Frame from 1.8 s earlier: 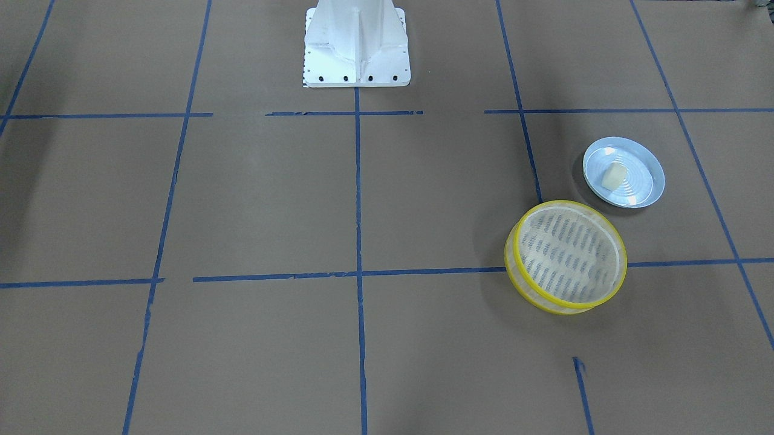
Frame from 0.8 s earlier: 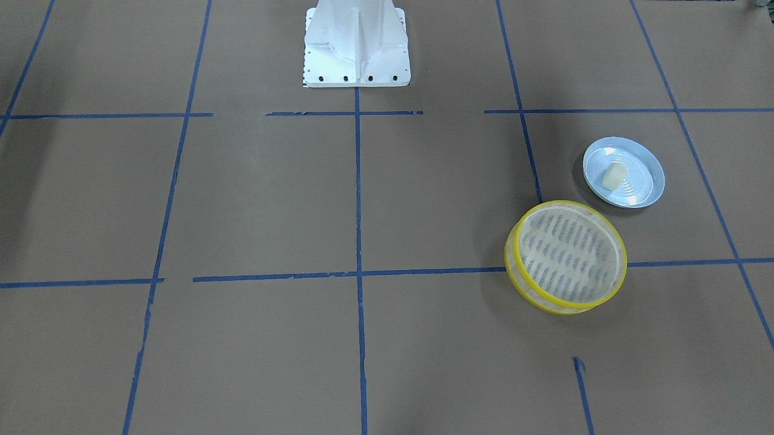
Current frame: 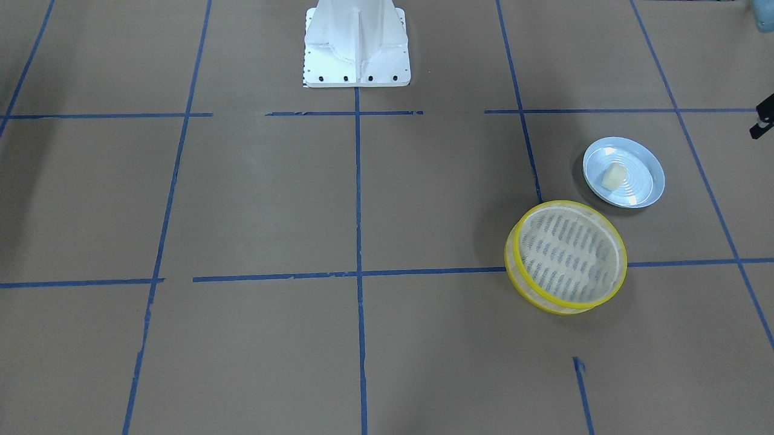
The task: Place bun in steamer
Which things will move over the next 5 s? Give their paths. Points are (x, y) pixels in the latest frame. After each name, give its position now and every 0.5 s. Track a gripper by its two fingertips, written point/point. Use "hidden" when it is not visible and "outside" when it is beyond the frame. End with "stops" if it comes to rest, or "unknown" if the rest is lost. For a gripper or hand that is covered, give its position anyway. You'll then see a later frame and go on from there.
small white bun: (614, 176) (614, 176) (614, 176) (614, 176) (614, 176) (614, 176) (615, 177) (616, 179) (618, 179) (628, 172) (638, 166)
robot's left gripper: outside/(756, 136) (728, 144)/(683, 140) (680, 156)/(638, 156) (649, 169)/(609, 168) (642, 175)/(603, 174) (640, 180)/(602, 179) (636, 180)/(598, 177) (632, 179)/(597, 177) (618, 180)/(607, 179) (618, 179)/(608, 178) (624, 164)/(615, 163)

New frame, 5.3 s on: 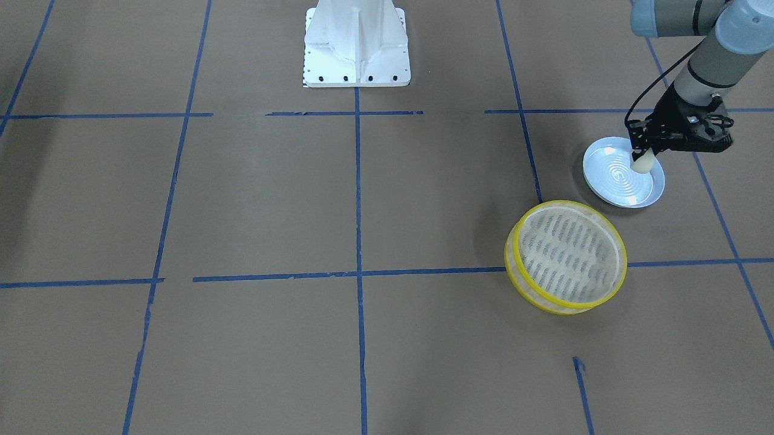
small white bun: (643, 162) (624, 194) (597, 221) (562, 244) stops
robot's left gripper: (642, 160)/(632, 160) (644, 184)/(632, 184) (593, 224)/(582, 223) (570, 250)/(560, 249) (565, 248)/(554, 247) (573, 249)/(546, 244) (592, 246)/(546, 238) (670, 232)/(616, 226) outside/(739, 206) outside outside

